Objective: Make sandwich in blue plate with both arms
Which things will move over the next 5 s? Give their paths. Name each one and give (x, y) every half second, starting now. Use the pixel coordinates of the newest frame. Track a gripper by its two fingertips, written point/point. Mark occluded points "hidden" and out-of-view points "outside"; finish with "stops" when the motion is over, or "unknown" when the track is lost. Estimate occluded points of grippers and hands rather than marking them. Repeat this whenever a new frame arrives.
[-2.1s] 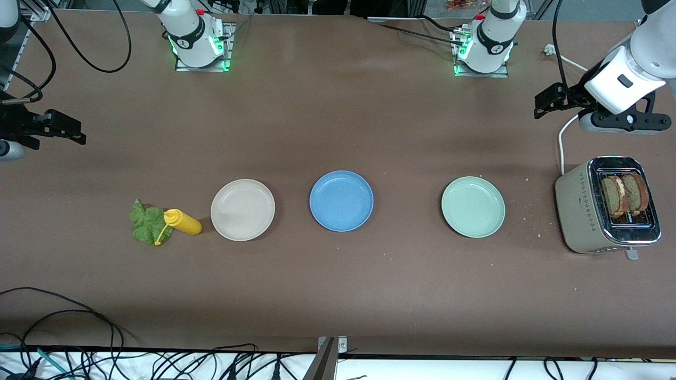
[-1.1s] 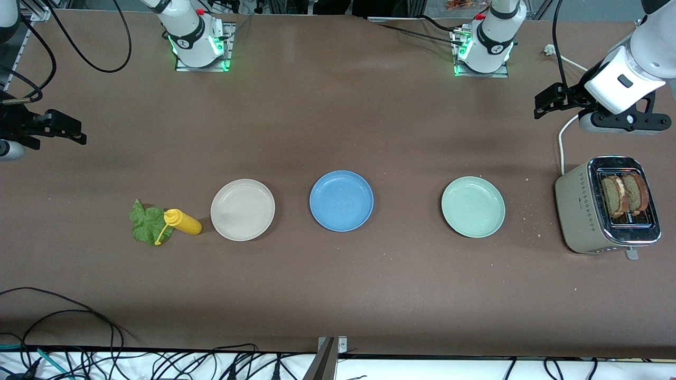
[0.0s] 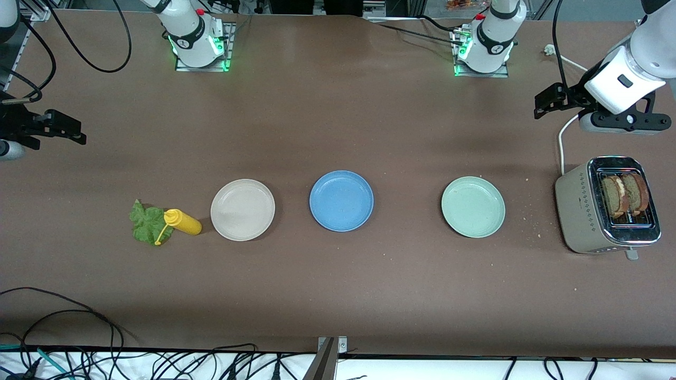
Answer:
robot's left gripper: (537, 114)/(578, 117) (537, 114)/(578, 117) (537, 114)/(578, 117) (537, 114)/(578, 117) (537, 114)/(578, 117) (538, 114)/(578, 117) (560, 135)/(598, 134) (593, 172)/(631, 172) (602, 194)/(636, 193) (602, 193)/(617, 193) (609, 191)/(614, 190)

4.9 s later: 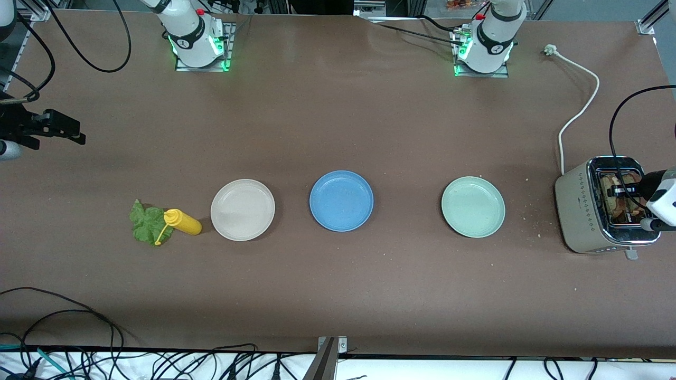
bread slice: (612, 195) (607, 191) (574, 187) (492, 187) (410, 187) (345, 188) (341, 195) (344, 199) stops
robot's left gripper: (610, 192)/(615, 192) (610, 183)/(614, 184) (591, 172)/(595, 173) (486, 154)/(489, 156) (382, 164)/(384, 166) (354, 186)/(356, 187) (350, 189)/(354, 193) (369, 191)/(384, 206) (410, 183)/(431, 202) (457, 161)/(491, 178) (528, 136)/(571, 146)

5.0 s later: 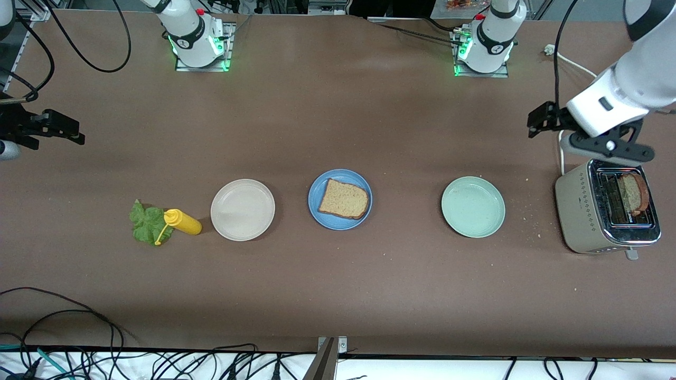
green lettuce leaf: (150, 223) (150, 223) (150, 223) (150, 223) (150, 223) (150, 223) (149, 223) (146, 224) (141, 219) (133, 204) (124, 185)
robot's left gripper: (531, 134)/(574, 143) (529, 115)/(571, 123) (531, 118)/(573, 126) (532, 118)/(574, 126) (533, 119)/(575, 127) stops
robot's right gripper: (39, 145)/(81, 141) (37, 145)/(77, 141) (27, 144)/(66, 142) (50, 154)/(86, 153) (82, 186)/(115, 181) (106, 223)/(136, 215) (122, 236)/(150, 229) (134, 240)/(153, 235) (139, 236)/(141, 235) (127, 218)/(128, 217) (116, 198)/(118, 197)

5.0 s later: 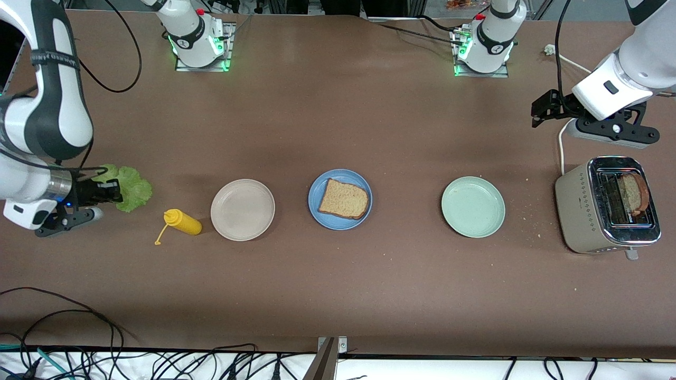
green lettuce leaf: (124, 187) (146, 174) (211, 177) (286, 185) (327, 194) (339, 199) (338, 202) stops
robot's right gripper: (118, 200)/(119, 199) (132, 184)/(133, 183) (208, 190)/(210, 190) (282, 198)/(284, 198) (326, 206)/(327, 206) (332, 207)/(333, 208) (326, 211)/(335, 214) (317, 210)/(343, 217) (288, 211)/(317, 214) (233, 211)/(264, 208) (175, 202)/(207, 197)

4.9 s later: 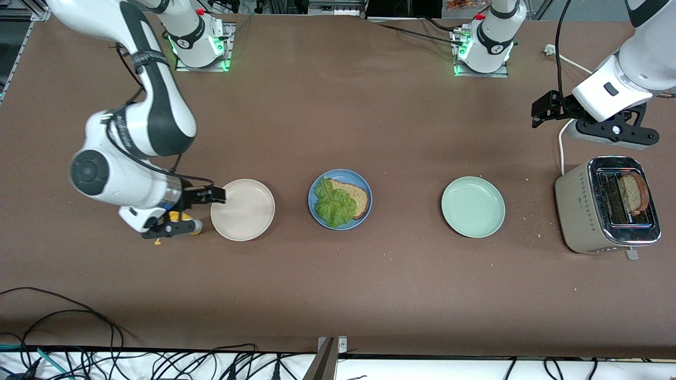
robot's left gripper: (536, 123)/(577, 131) (535, 123)/(577, 131) (531, 124)/(573, 132) (547, 119)/(590, 126) (546, 117)/(590, 124) (544, 116)/(588, 124) (543, 112)/(586, 120) (542, 109)/(585, 118) (545, 110)/(588, 118) (538, 124)/(579, 133) (540, 118)/(581, 126)
robot's right gripper: (191, 206)/(222, 201) (141, 194)/(174, 188) (100, 185)/(136, 180) (75, 161)/(114, 157) (77, 154)/(116, 144) (100, 178)/(127, 158) (125, 209)/(139, 185) (144, 230)/(154, 204) (173, 238)/(180, 210) (177, 238)/(185, 209) (186, 235)/(193, 208)

